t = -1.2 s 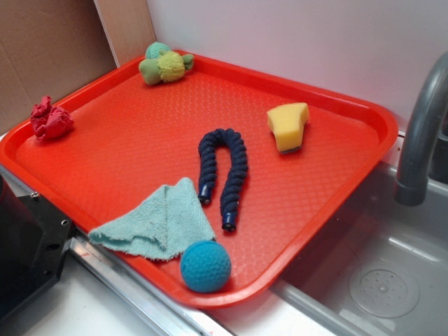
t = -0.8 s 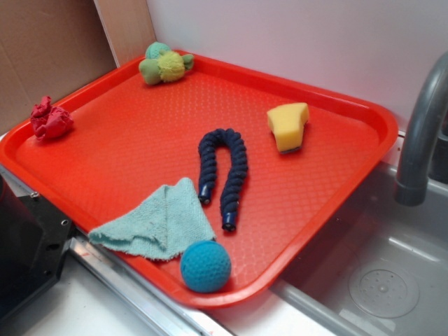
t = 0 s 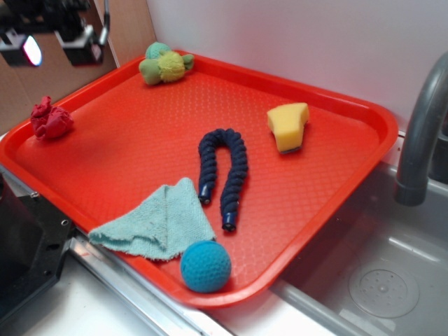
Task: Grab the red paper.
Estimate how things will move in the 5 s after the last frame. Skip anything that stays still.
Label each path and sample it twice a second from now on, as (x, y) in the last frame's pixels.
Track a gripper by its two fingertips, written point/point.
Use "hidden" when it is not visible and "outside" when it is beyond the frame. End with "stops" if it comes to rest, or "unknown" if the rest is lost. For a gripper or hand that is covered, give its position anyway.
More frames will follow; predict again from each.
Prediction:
crumpled red paper: (51, 120) (50, 120) (56, 122) (49, 133) (36, 140) (36, 139) (36, 139) (36, 139) (34, 139) (32, 141) (78, 60)
robot's right gripper: (41, 69)/(90, 69) (21, 97)/(67, 95) (46, 122)/(89, 122) (83, 127)/(105, 128) (89, 106)/(105, 109) (45, 74)/(72, 85) (19, 96)/(47, 113) (35, 123)/(61, 144) (46, 142)/(68, 162) (35, 140)/(56, 157) (88, 57)/(111, 71)

